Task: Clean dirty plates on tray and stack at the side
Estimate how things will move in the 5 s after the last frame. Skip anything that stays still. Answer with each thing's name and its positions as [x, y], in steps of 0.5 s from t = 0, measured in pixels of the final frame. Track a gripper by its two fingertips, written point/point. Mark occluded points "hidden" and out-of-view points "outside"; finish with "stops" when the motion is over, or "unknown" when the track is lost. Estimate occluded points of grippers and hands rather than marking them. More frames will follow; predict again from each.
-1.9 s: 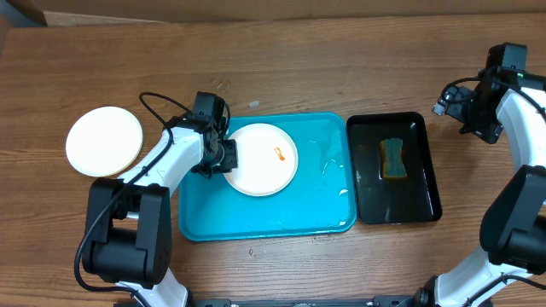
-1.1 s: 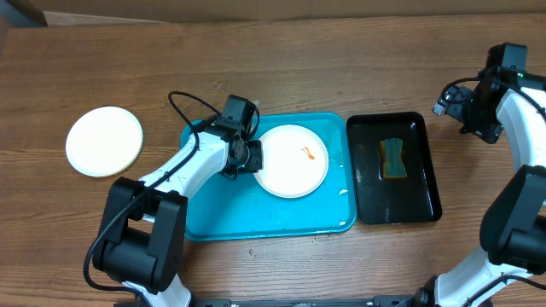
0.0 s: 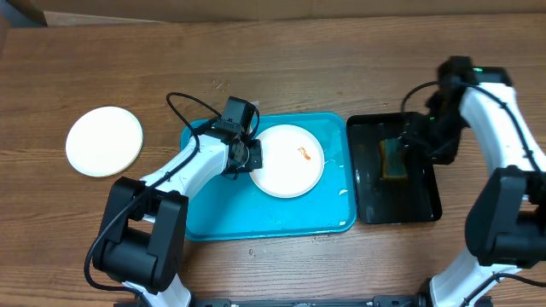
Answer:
robot's right gripper: [399, 150]/[425, 162] [380, 159]/[415, 166] [393, 174]/[395, 175] [376, 159]/[411, 166] [381, 161]/[405, 166] [387, 152]/[397, 154] [383, 151]/[404, 156] [394, 165]/[395, 165] [396, 155]/[397, 155] [397, 155]/[397, 155] [392, 160]/[392, 160]

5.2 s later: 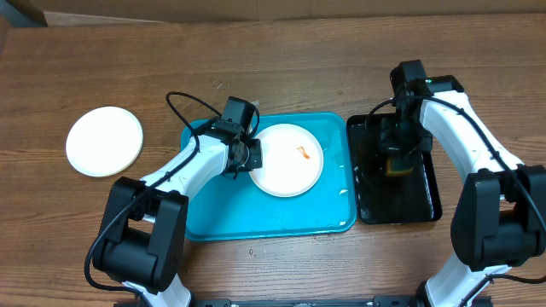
green and yellow sponge: [399, 159] [376, 151] [314, 147] [309, 153] hidden hidden [299, 159] [352, 143] [389, 158] stops
robot's right gripper: [396, 152]/[396, 152] [371, 136]/[371, 136] [306, 135]/[307, 135] [310, 141]/[310, 141] [310, 146]/[311, 146] [300, 151]/[300, 151] [282, 159]/[282, 159] [365, 135]/[365, 135] [385, 149]/[390, 150] [388, 118]/[415, 125] [454, 111]/[491, 132]

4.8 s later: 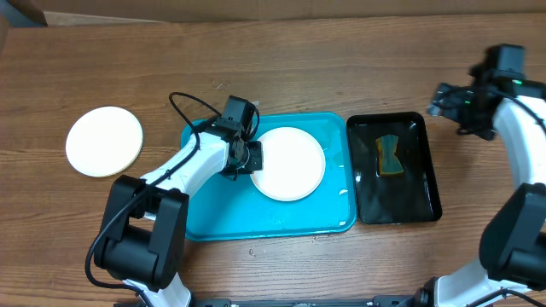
white plate with orange smear: [288, 164] [281, 132] [300, 117] [355, 128] [398, 141] [368, 142] [260, 99] [153, 118] [95, 134] [104, 141] [104, 141]
robot's left gripper: [250, 165]/[250, 165] [238, 138]/[238, 138] [260, 99]/[260, 99] [351, 116]/[351, 116] [382, 117]/[382, 117] [351, 126]/[351, 126] [204, 100]/[205, 100] [70, 145]/[70, 144] [62, 164]/[71, 148] [106, 135]/[126, 112] [154, 116]/[185, 99]
robot's right gripper: [431, 108]/[469, 126] [459, 112]/[495, 134] stops

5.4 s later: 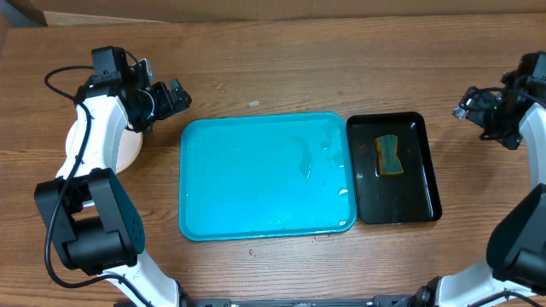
robot's left gripper: [158, 116]/[190, 99] [158, 116]/[190, 99] [158, 116]/[190, 99] [158, 116]/[190, 99] [158, 116]/[190, 99] [158, 116]/[190, 99] [158, 116]/[190, 99] [158, 116]/[190, 99] [155, 115]/[188, 99] [108, 80]/[158, 69] [145, 168]/[193, 165]
robot's right gripper: [456, 111]/[492, 133] [417, 85]/[470, 89] [483, 181]/outside [443, 167]/[500, 155] [414, 167]/[462, 158] [395, 174]/[437, 171] stops

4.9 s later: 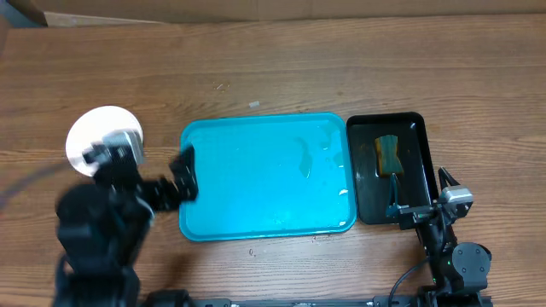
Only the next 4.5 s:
robot's left gripper: [140, 154]/[190, 150] [128, 160]/[182, 168] [143, 165]/[191, 171] [156, 182]/[197, 178] [151, 182]/[195, 179] stops

